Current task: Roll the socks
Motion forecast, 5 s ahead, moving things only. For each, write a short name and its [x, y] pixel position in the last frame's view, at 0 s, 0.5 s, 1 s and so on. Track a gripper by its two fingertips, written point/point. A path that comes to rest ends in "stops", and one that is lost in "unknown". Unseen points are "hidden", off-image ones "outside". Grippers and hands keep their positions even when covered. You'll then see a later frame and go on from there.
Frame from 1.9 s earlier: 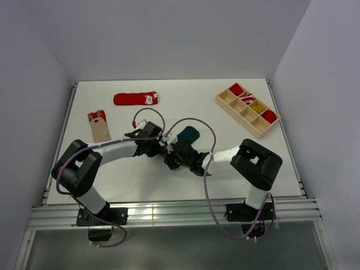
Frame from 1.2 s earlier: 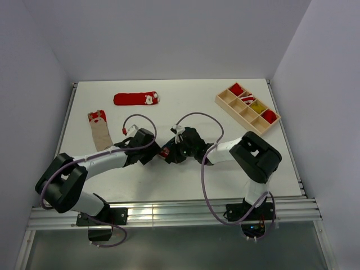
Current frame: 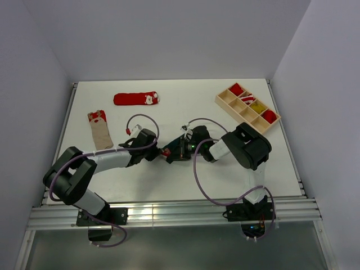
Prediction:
dark green sock: [175, 146] [177, 146] [179, 144] [179, 144] [178, 143] [176, 142] [169, 142] [167, 144] [166, 144] [170, 144] [174, 145]
robot's left gripper: [161, 152]/[161, 152] [160, 148]/[160, 148] [160, 150]/[160, 150] [160, 150]/[160, 150] [159, 149]/[159, 149] [156, 148]/[159, 147] [147, 152]/[158, 144] [148, 155]/[158, 148] [151, 154]/[155, 151] [156, 152]/[158, 151] [156, 152]/[158, 151]

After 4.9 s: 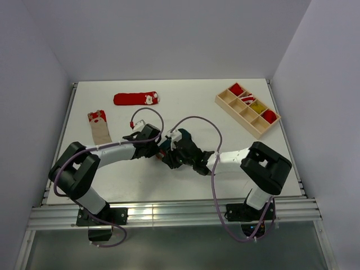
robot's left gripper: [156, 152]/[158, 151] [156, 152]/[158, 151] [156, 152]/[158, 152] [156, 151]/[158, 150] [148, 148]/[157, 142] [145, 155]/[155, 147] [149, 154]/[158, 147] [151, 152]/[159, 145] [157, 147]/[157, 146] [156, 149]/[156, 149] [155, 150]/[156, 150]
robot's right gripper: [164, 160]/[168, 157] [161, 161]/[165, 156] [159, 161]/[164, 157] [162, 157]/[162, 157] [161, 156]/[161, 156] [163, 156]/[163, 156] [163, 155]/[163, 155] [163, 155]/[163, 155] [165, 154]/[166, 154] [167, 153]/[173, 151] [159, 161]/[166, 155]

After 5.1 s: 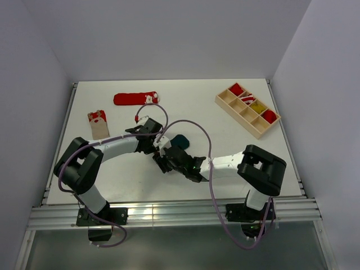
robot's left gripper: [156, 150]/[156, 150] [155, 150]/[156, 150] [153, 151]/[157, 149] [148, 154]/[157, 147] [152, 155]/[160, 147] [154, 152]/[159, 147] [159, 149]/[159, 149] [160, 149]/[160, 149] [162, 151]/[162, 151] stops
robot's right gripper: [157, 161]/[163, 155] [159, 161]/[164, 157] [162, 158]/[162, 158] [166, 155]/[166, 155] [166, 156]/[166, 156] [166, 156]/[166, 156] [166, 156]/[170, 155] [180, 146]/[183, 146] [177, 139]/[180, 139] [181, 145]/[184, 144] [170, 154]/[174, 152]

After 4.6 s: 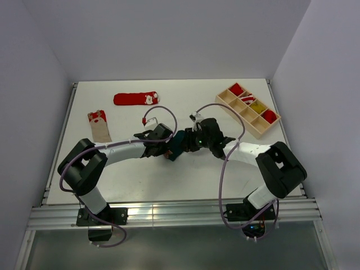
robot's left gripper: [164, 150]/[164, 150] [164, 150]/[164, 150] [159, 152]/[165, 150] [155, 155]/[167, 149] [154, 156]/[163, 149] [156, 148]/[162, 142] [158, 147]/[162, 142] [162, 143]/[164, 141] [160, 144]/[163, 143] [160, 147]/[162, 146] [160, 148]/[163, 147]
robot's right gripper: [178, 147]/[181, 146] [170, 156]/[174, 155] [174, 156]/[174, 156] [174, 153]/[174, 153] [173, 152]/[173, 152] [173, 151]/[173, 151] [172, 150]/[172, 150] [172, 150]/[173, 150] [167, 151]/[173, 147] [163, 155]/[169, 151] [162, 156]/[168, 152]

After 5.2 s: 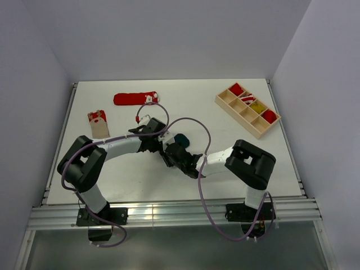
robot's left gripper: [161, 148]/[163, 147] [153, 150]/[164, 144] [152, 152]/[163, 145] [155, 151]/[165, 144] [157, 151]/[165, 144] [161, 148]/[164, 146] [159, 149]/[162, 147] [158, 149]/[162, 148] [159, 150]/[162, 148] [159, 149]/[162, 147] [151, 151]/[162, 145]
robot's right gripper: [163, 155]/[167, 152] [164, 154]/[164, 154] [166, 153]/[166, 153] [168, 154]/[168, 154] [168, 154]/[168, 154] [168, 154]/[169, 154] [175, 151]/[180, 149] [165, 155]/[171, 150] [161, 157]/[168, 152] [166, 155]/[166, 155] [169, 152]/[169, 152]

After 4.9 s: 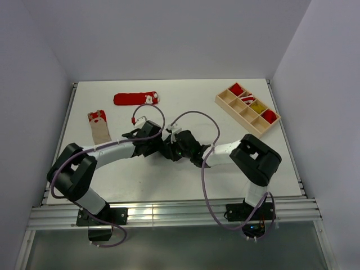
dark green sock: [170, 147] [170, 146] [170, 148] [170, 149] [170, 150] [169, 152] [168, 153] stops
robot's left gripper: [153, 151]/[163, 146] [151, 152]/[162, 145] [155, 153]/[165, 146] [159, 150]/[163, 147] [163, 149]/[163, 149] [161, 150]/[162, 149] [162, 150]/[162, 150] [157, 151]/[162, 149] [152, 148]/[163, 143] [154, 151]/[163, 145] [154, 153]/[164, 147]
robot's right gripper: [167, 153]/[167, 153] [170, 152]/[170, 152] [169, 156]/[169, 156] [169, 156]/[169, 156] [173, 153]/[176, 152] [167, 156]/[172, 151] [166, 160]/[171, 155] [167, 157]/[167, 157] stops

